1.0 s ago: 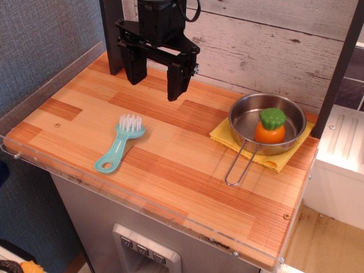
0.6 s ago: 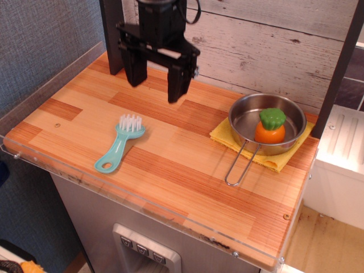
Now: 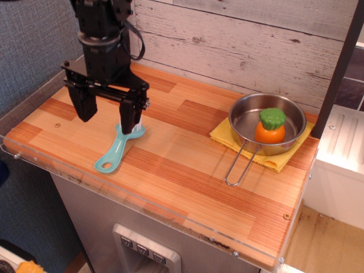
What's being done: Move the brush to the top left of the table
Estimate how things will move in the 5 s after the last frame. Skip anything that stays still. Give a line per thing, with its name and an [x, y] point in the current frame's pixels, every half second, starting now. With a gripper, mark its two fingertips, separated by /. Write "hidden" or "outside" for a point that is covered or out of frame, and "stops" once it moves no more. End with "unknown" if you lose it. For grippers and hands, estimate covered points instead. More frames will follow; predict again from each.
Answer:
teal brush with white bristles: [121, 142] [121, 142] [118, 142] [116, 142] [122, 124] [130, 82] [120, 72] [125, 82] stops
black robot gripper: [86, 120]/[127, 133] [98, 137]/[137, 147] [100, 144]/[129, 152] [101, 152]/[120, 157] [109, 135]/[126, 140] [118, 90]/[135, 94] [108, 81]/[124, 85] [113, 91]/[128, 94] [110, 92]/[136, 97] [102, 72]/[137, 81] [107, 73]/[143, 84]

